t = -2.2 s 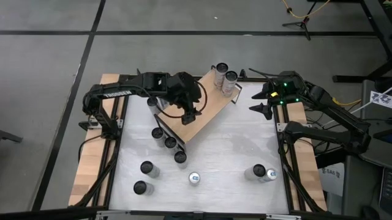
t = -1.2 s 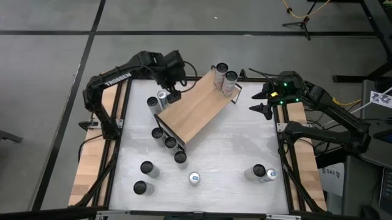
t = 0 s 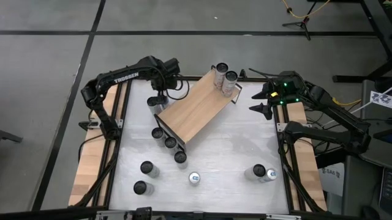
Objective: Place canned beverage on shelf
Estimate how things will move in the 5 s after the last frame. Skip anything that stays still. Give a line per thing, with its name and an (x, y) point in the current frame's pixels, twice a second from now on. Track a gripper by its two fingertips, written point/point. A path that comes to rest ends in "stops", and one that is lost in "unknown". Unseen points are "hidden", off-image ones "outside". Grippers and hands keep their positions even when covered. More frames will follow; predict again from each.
blue and silver beverage can: (164, 100) (164, 100) (164, 100) (164, 100) (164, 100) (164, 100) (165, 100) (166, 90) (169, 84) (176, 98) (177, 111)
robot's left gripper: (162, 87)/(162, 101) (163, 87)/(164, 100) (162, 87)/(164, 100) (163, 87)/(165, 100) (161, 91)/(163, 103) (161, 92)/(163, 103) (163, 93)/(164, 101) (164, 87)/(166, 94) (162, 75)/(165, 83) (173, 91)/(172, 100) (176, 106)/(174, 115)

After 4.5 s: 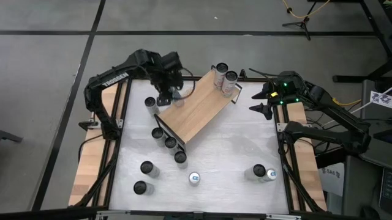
blue and silver beverage can: (176, 98) (177, 111) (177, 115) stops
robot's left gripper: (173, 91)/(172, 100) (176, 106)/(174, 115) (175, 107)/(172, 117) (174, 109)/(171, 118) (174, 107)/(170, 118) (175, 106)/(172, 117) (177, 105)/(173, 118) (177, 104)/(174, 119) (175, 104)/(173, 119) (159, 96)/(160, 112) (158, 104)/(162, 117)

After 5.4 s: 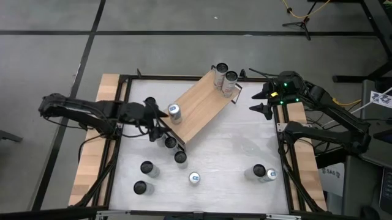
robot's left gripper: (170, 117)/(172, 130) (168, 111)/(173, 123) (169, 107)/(175, 119) (175, 107)/(181, 120) (176, 107)/(183, 119) (180, 111)/(183, 119) (185, 111)/(185, 120) (185, 111)/(182, 120) (182, 115)/(178, 123) (182, 111)/(179, 121) (183, 110)/(179, 121)

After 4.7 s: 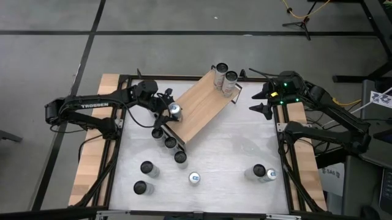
robot's left gripper: (182, 110)/(179, 120) (183, 112)/(179, 123) (183, 112)/(180, 122) (183, 107)/(180, 121) (183, 104)/(181, 119) (177, 98)/(177, 113) (173, 101)/(177, 114) (173, 104)/(178, 116) (175, 103)/(183, 113) stops

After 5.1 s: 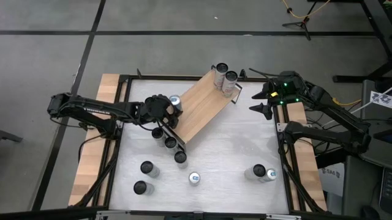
blue and silver beverage can: (176, 105) (177, 106) (183, 121) (183, 121) (183, 120) (183, 120) (183, 120) (183, 121) (185, 117) (190, 107) (203, 99)
robot's left gripper: (175, 103)/(183, 112) (178, 106)/(183, 113) (186, 120)/(186, 129) (186, 119)/(186, 129) (186, 118)/(186, 129) (186, 116)/(186, 131) (186, 117)/(186, 131) (186, 120)/(186, 130) (189, 115)/(190, 124) (193, 102)/(194, 110) (209, 98)/(210, 106)

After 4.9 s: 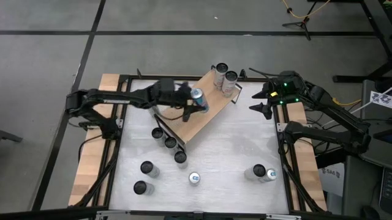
blue and silver beverage can: (200, 100) (215, 96) (214, 94) (214, 94) (214, 95) (214, 96) (214, 97) (214, 96) (214, 94) stops
robot's left gripper: (205, 98)/(206, 107) (218, 96)/(219, 104) (217, 94)/(218, 102) (216, 94)/(217, 102) (217, 95)/(218, 104) (217, 96)/(218, 105) (217, 96)/(218, 105) (217, 95)/(218, 104) (216, 93)/(218, 102) stops

